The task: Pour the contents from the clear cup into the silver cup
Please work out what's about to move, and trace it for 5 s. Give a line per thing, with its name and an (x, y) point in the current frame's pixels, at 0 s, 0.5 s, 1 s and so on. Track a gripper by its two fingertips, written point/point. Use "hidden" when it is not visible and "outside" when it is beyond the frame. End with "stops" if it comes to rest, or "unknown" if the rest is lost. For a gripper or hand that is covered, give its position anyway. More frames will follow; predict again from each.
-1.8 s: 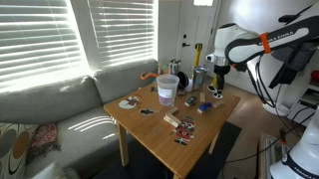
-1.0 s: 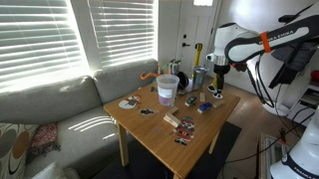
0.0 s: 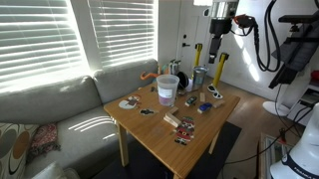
clear plastic cup: (167, 89) (167, 89) (167, 89) (167, 89) (167, 89) (168, 89) (174, 87) (181, 74) (187, 65) (185, 64) (184, 64)
small purple object: (165, 99) (165, 99) (165, 99) (165, 99) (165, 99) (166, 99) (172, 95) (178, 83) (183, 74) stops
gripper: (215, 57)/(212, 63) (210, 57)/(206, 62) (190, 64)/(184, 68) (176, 71)/(169, 76) (172, 81)/(166, 86) (169, 86)/(167, 87) (174, 79)/(173, 79) (182, 63)/(182, 63) (190, 57)/(189, 57) stops

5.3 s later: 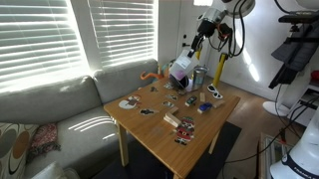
clear plastic cup: (184, 65) (183, 62) (184, 64) (189, 64) (192, 65) (194, 65) (195, 64) stops
small purple object: (180, 74) (178, 71) (180, 73) (182, 73) (185, 73) (188, 73) (187, 71) (186, 70) (187, 70) (188, 70) (190, 70)
gripper: (190, 57)/(190, 57) (191, 56)/(191, 55) (192, 58)/(192, 58) (199, 59)/(199, 59) (202, 59)/(202, 59) (205, 60)/(205, 60) (205, 59)/(206, 59) (205, 59)/(205, 59) (205, 60)/(205, 60) (207, 60)/(207, 60) (209, 61)/(209, 61)

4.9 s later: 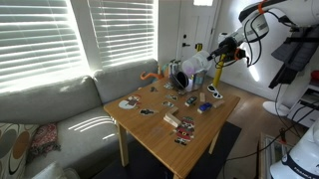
clear plastic cup: (197, 63) (196, 63) (196, 63) (197, 62) (198, 62) (200, 55) (199, 48) (192, 49) (183, 57) (176, 63) (172, 67)
small purple object: (190, 70) (189, 70) (190, 69) (199, 67) hidden hidden hidden hidden hidden hidden hidden
gripper: (209, 61)/(209, 61) (208, 62)/(208, 62) (208, 62)/(209, 62) (209, 62)/(210, 62) (210, 62)/(210, 62) (212, 55)/(213, 54) (214, 45)/(214, 45) (204, 43)/(204, 43) (193, 50)/(194, 50) (184, 57)/(185, 57) (182, 60)/(182, 60)

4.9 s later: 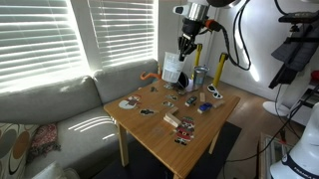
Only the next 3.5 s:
clear plastic cup: (173, 67) (171, 69) (168, 77) (165, 83) (165, 86) stops
gripper: (181, 60)/(182, 60) (179, 62)/(180, 62) (172, 73)/(172, 73) (173, 77)/(174, 78) (172, 81)/(172, 82) (173, 68)/(178, 74) (189, 47)/(191, 55) (192, 46)/(193, 53)

